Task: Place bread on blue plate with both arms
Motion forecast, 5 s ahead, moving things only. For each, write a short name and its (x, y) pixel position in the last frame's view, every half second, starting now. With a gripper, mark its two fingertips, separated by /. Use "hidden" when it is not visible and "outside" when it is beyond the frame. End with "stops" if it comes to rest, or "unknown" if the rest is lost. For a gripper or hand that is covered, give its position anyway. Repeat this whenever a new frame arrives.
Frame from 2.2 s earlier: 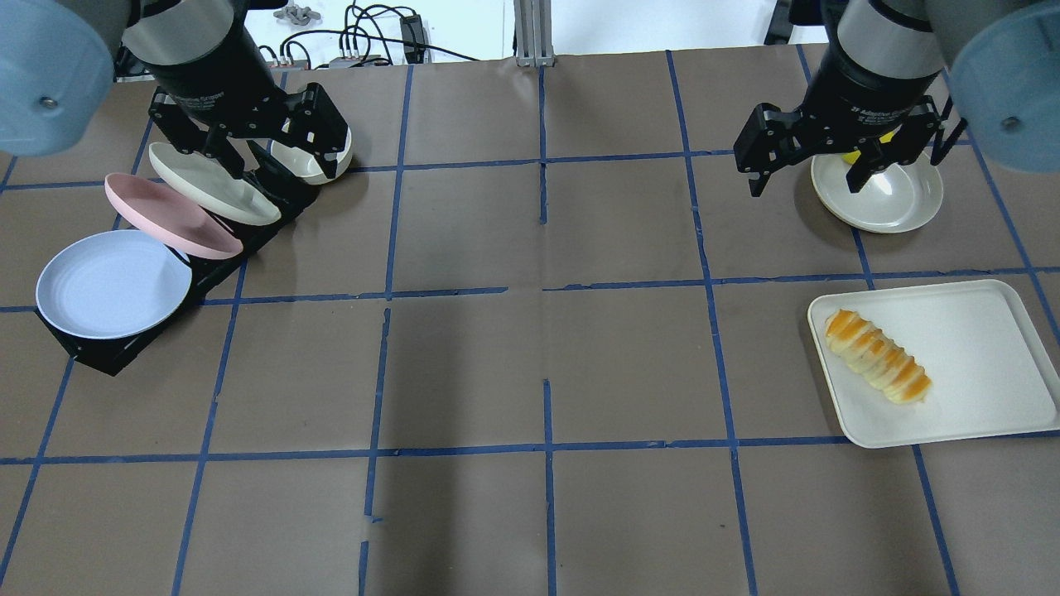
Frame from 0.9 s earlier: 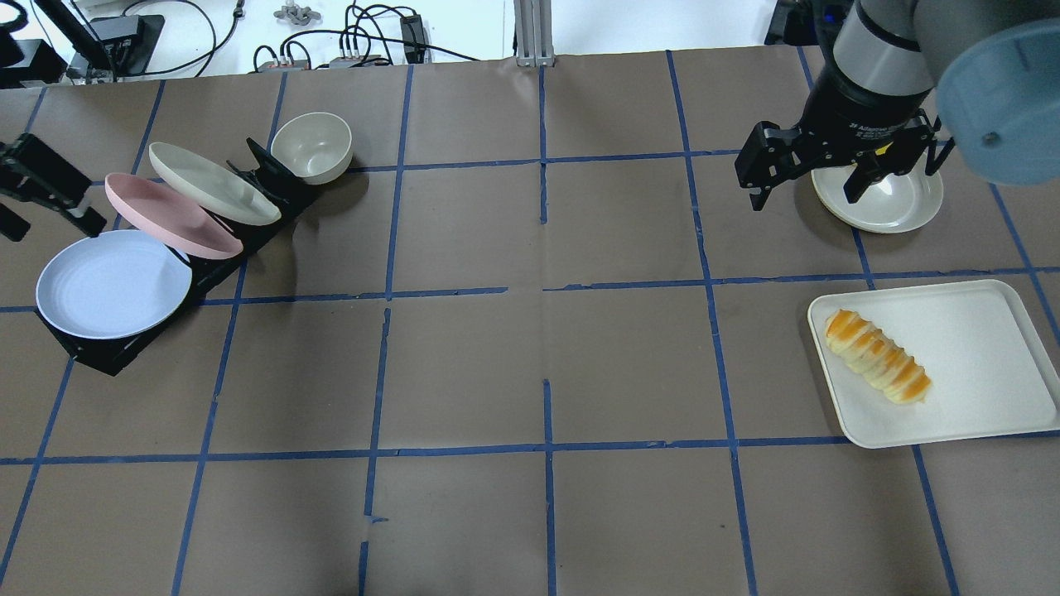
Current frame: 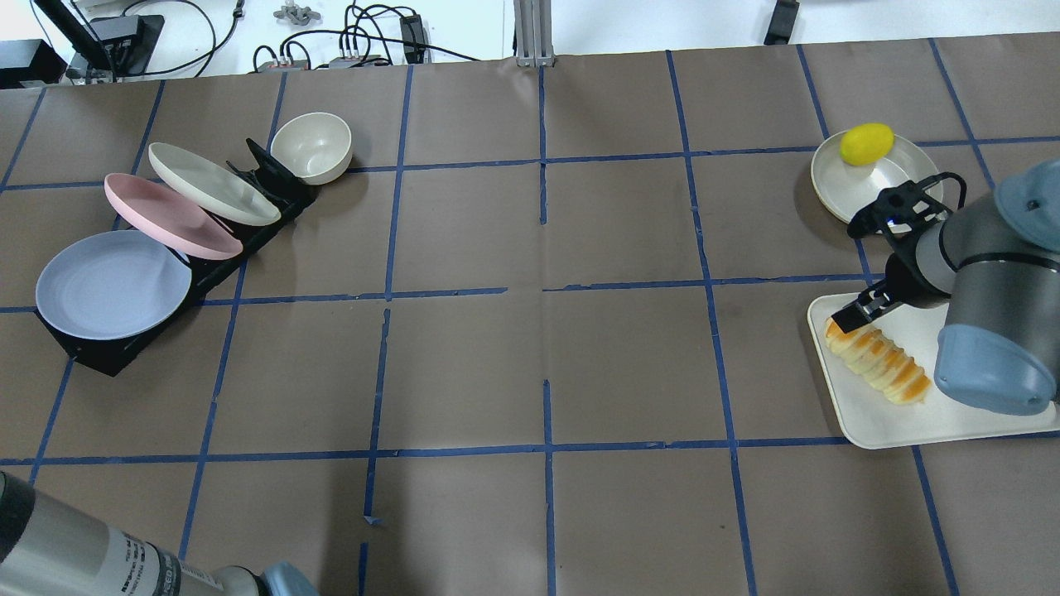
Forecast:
blue plate: (113, 285) (113, 285) (113, 285) (113, 285) (116, 283) (93, 277) (54, 269) (16, 255) (125, 224) (320, 252) (432, 263)
golden bread roll: (878, 356) (878, 356) (878, 356) (878, 357) (892, 345) (922, 321) (925, 287) (831, 225) (714, 185) (688, 201) (683, 217)
robot's left gripper: outside (32, 227)/(64, 223) (58, 236)/(87, 233) (69, 255)/(93, 252) (81, 260)/(90, 259) (64, 249)/(66, 249) (6, 253)/(7, 253) outside (61, 192)/(63, 192) (272, 214)/(275, 215) (404, 252)/(407, 252)
robot's right gripper: (838, 317)/(891, 285) (857, 361)/(893, 323) (853, 378)/(887, 340) (856, 380)/(883, 350) (877, 359)/(884, 352) (926, 328)/(935, 325) (923, 295)/(934, 294) (817, 225)/(829, 225) (700, 189)/(712, 189) (672, 207)/(683, 206) (674, 236)/(685, 235)

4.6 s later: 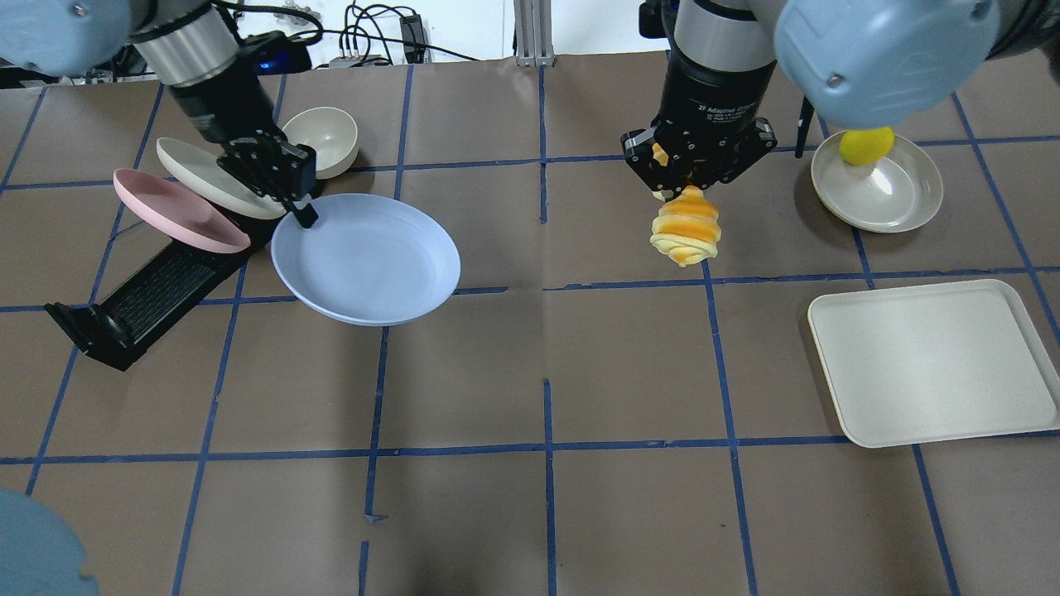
blue plate: (366, 258) (452, 264) (538, 270) (553, 275) stops
golden bread roll: (682, 205) (683, 220) (684, 235) (684, 229) (648, 238) (606, 248) (579, 255) (563, 263) (562, 268) (569, 273) (573, 275)
robot's left gripper: (310, 224)/(312, 224) (424, 253)/(427, 254) (488, 241)/(490, 241) (504, 234)/(513, 236) (473, 204)/(514, 210) (377, 175)/(433, 190) (315, 143)/(385, 154) (259, 136)/(338, 139) (245, 138)/(325, 142) (249, 143)/(330, 144) (252, 159)/(333, 159)
robot's right gripper: (672, 211)/(683, 210) (673, 239)/(684, 238) (674, 235)/(684, 234) (675, 226)/(686, 225) (651, 234)/(661, 233) (597, 245)/(606, 244) (576, 253)/(584, 252) (559, 263)/(567, 263) (553, 268)/(563, 268) (531, 267)/(584, 266) (537, 242)/(596, 240)

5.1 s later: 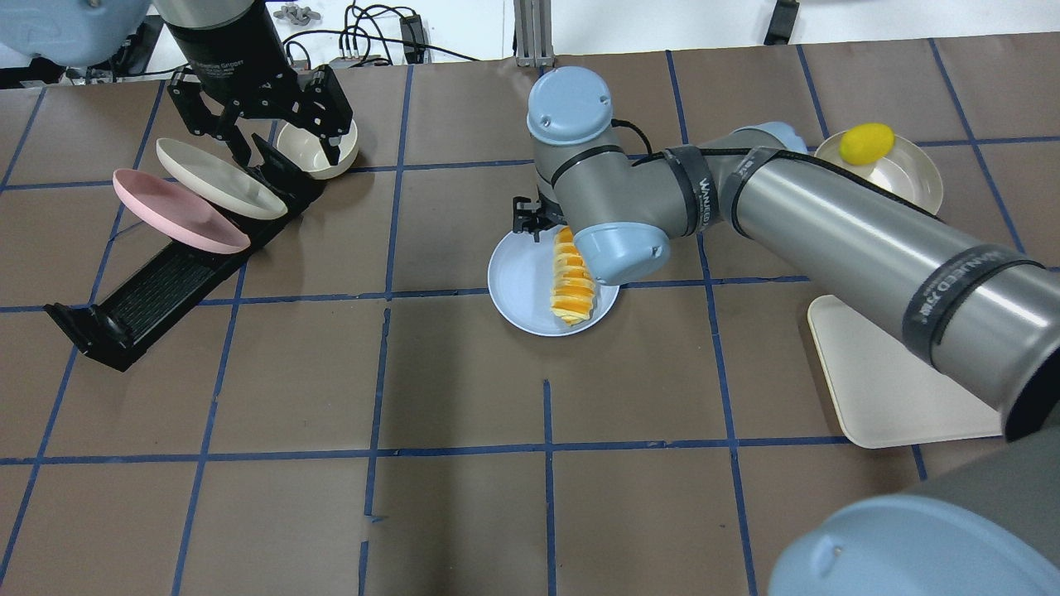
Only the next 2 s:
robot's right gripper: (541, 234)/(601, 231) (624, 148)/(689, 135) (726, 151)/(805, 137) (776, 162)/(866, 152) (785, 222)/(883, 213)

